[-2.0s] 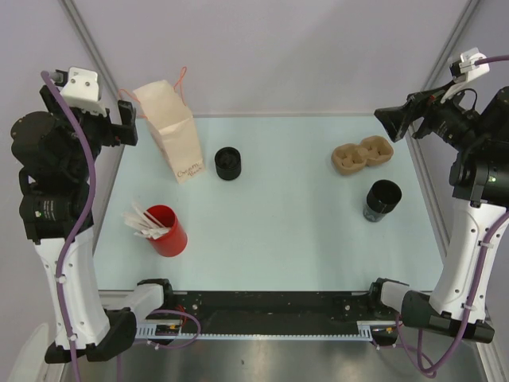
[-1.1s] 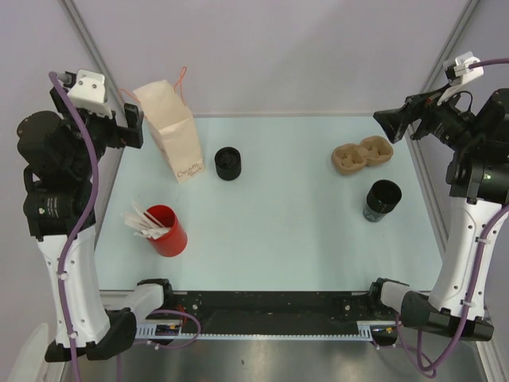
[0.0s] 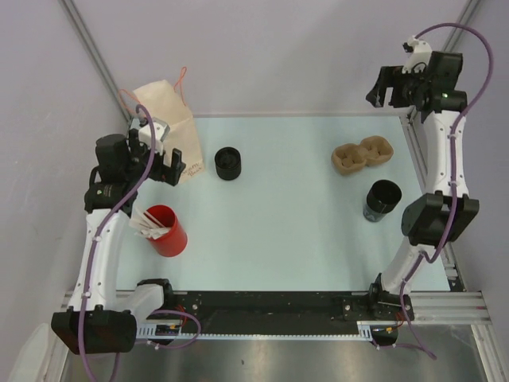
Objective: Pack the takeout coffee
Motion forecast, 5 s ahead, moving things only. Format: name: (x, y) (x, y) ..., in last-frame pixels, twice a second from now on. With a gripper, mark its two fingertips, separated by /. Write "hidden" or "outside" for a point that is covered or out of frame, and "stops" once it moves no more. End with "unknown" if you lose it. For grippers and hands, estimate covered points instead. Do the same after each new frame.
robot's left gripper: (158, 152)/(185, 165) (168, 162)/(192, 175) (172, 165)/(195, 179) (173, 167)/(196, 181) stops
robot's right gripper: (367, 97)/(391, 95) (355, 127)/(369, 126) (355, 139)/(366, 137) (362, 146)/(374, 144) (355, 154)/(367, 152) (356, 155)/(369, 152) (359, 154)/(368, 153) (359, 154)/(367, 153) (360, 150)/(360, 150) (355, 151)/(367, 147) (357, 153)/(368, 149)

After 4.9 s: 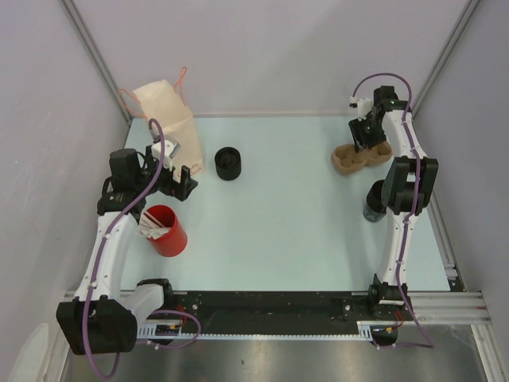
brown pulp cup carrier: (363, 154) (363, 154) (363, 154) (363, 153) (363, 152) (363, 152) (363, 153) (362, 152) (363, 143) stops
brown pulp cup carrier: (362, 156) (362, 156) (362, 156) (362, 156) (363, 155) (363, 155) (363, 155) (361, 154) (363, 146) stops
robot's right gripper: (357, 152)/(368, 148) (358, 155)/(369, 150) (361, 154)/(366, 152) (361, 153)/(364, 152) (355, 155)/(367, 150) (360, 157)/(374, 151) (360, 155)/(369, 152) (359, 154)/(367, 151) (361, 145)/(369, 143) stops

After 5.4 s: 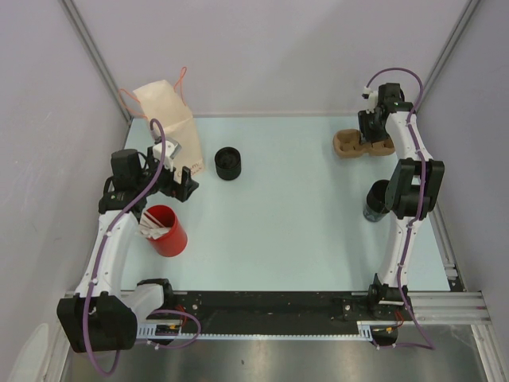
brown pulp cup carrier: (363, 142) (365, 151) (365, 153) (365, 152) stops
brown pulp cup carrier: (363, 144) (365, 153) (365, 155) (364, 154) stops
robot's right gripper: (362, 143)/(371, 142) (361, 142)/(373, 141) (361, 142)/(375, 140) (359, 148)/(374, 146) (339, 147)/(350, 143) (331, 147)/(339, 144) (336, 156)/(342, 154) (341, 156)/(342, 155) (341, 155)/(342, 155) (341, 153)/(341, 153) (346, 139)/(346, 139)

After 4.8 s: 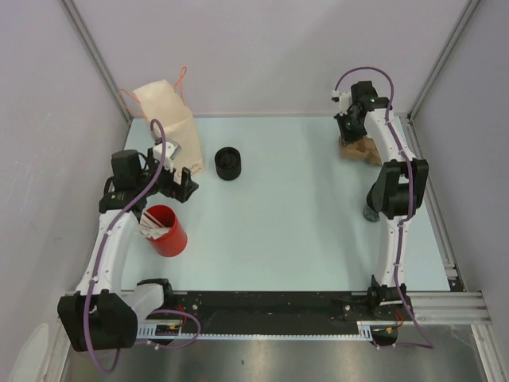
robot's right gripper: (344, 145)/(344, 145) (346, 137)/(346, 137) (334, 153)/(339, 150) (334, 153)/(339, 149) (333, 153)/(337, 150) (334, 152)/(336, 151) (336, 151)/(336, 151) (343, 143)/(343, 143) (345, 141)/(345, 141) (353, 130)/(353, 130) (347, 135)/(347, 135)

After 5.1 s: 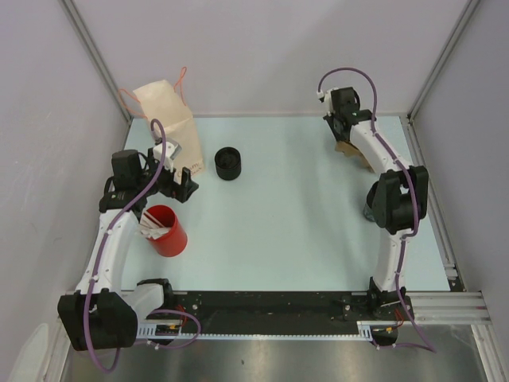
brown pulp cup carrier: (360, 149) (358, 141) (356, 142) (360, 145) (364, 144) (368, 143) (372, 141) (368, 138) (363, 139) (358, 142) (355, 143)
robot's right gripper: (346, 135)/(346, 135) (352, 128)/(352, 128) (342, 130)/(342, 130) (339, 140)/(339, 140) (345, 136)/(345, 136) (358, 130)/(358, 130) (354, 132)/(354, 132) (348, 127)/(348, 127) (341, 135)/(341, 135) (329, 144)/(329, 144) (321, 148)/(331, 140)

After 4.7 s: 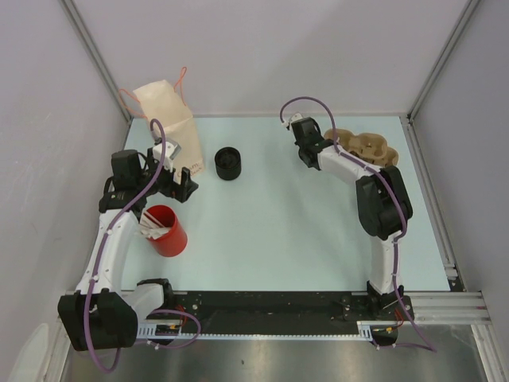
brown pulp cup carrier: (355, 143) (355, 143) (355, 144) (355, 144) (355, 144) (355, 144) (355, 144) (356, 142) (358, 135) (359, 129) (353, 127)
robot's left gripper: (176, 172)/(197, 185) (176, 172)/(197, 185) (176, 172)/(197, 185) (176, 172)/(197, 185) (176, 172)/(197, 185) (176, 172)/(197, 185) (176, 173)/(197, 185) (176, 173)/(197, 185) (176, 173)/(197, 185) (159, 150)/(184, 164) (115, 104)/(148, 108)
robot's right gripper: (325, 148)/(327, 146) (317, 147)/(334, 133) (334, 122)/(362, 114) (350, 142)/(376, 139) (346, 148)/(369, 147) (340, 143)/(361, 144) (348, 143)/(367, 146) (347, 148)/(361, 150) (350, 147)/(360, 149) (356, 126)/(367, 126) (346, 128)/(357, 127)

